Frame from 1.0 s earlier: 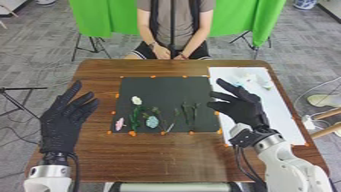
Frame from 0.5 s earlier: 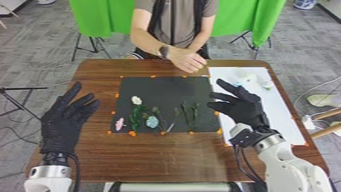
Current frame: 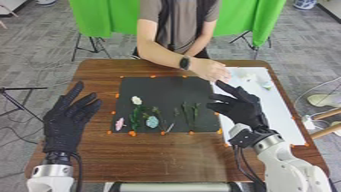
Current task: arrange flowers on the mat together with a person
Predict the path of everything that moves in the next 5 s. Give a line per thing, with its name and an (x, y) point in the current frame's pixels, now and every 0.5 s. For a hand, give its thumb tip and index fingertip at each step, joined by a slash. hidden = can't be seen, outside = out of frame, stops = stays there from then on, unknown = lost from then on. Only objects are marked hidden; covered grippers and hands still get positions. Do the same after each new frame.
small blue flower: (232, 76) (186, 99) (168, 108) stops
pale blue carnation: (267, 84) (267, 84) (267, 84) (267, 84) hidden (267, 84) (267, 84) hidden hidden (212, 82) (192, 101)
left robot hand: (101, 101)/(95, 94) (103, 101)/(97, 94) (104, 100)/(98, 93) (104, 100)/(99, 93) (104, 100)/(99, 93) (104, 99)/(99, 92) (103, 97)/(97, 90) stops
right robot hand: (207, 106)/(209, 97) (206, 106)/(208, 97) (208, 106)/(210, 97) (225, 106)/(226, 95) (254, 102)/(255, 93) (262, 92)/(261, 86) (265, 89)/(259, 86) (266, 91)/(263, 90) (264, 90)/(260, 86) (213, 85)/(208, 80) (193, 102)/(188, 97)
human hand on the left: (228, 73)/(230, 78) (184, 69)/(184, 76) (157, 41)/(157, 46) (167, 57)/(167, 60) stops

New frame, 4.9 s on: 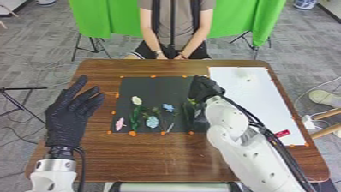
pale blue carnation: (193, 100) (188, 103) stops
large white flower: (247, 78) (247, 78) (247, 78) hidden hidden (247, 78) (247, 78) (222, 86) (209, 108) (207, 113) (207, 113)
right robot hand: (193, 101)/(189, 97) (190, 103)/(185, 99) (191, 103)/(185, 100) (213, 98)/(210, 90) (216, 96)/(216, 86) (212, 94)/(216, 84) (213, 95)/(217, 85) (213, 96)/(216, 86) (211, 96)/(215, 86) stops
human hand on the left: (167, 57)/(166, 61) (167, 57)/(166, 61) (167, 57)/(166, 61) (167, 57)/(166, 61) (165, 49)/(165, 54) (162, 40)/(163, 45) (224, 63)/(228, 62) (225, 78)/(233, 83) (210, 89)/(206, 96) (171, 60)/(167, 67) (162, 57)/(160, 60)

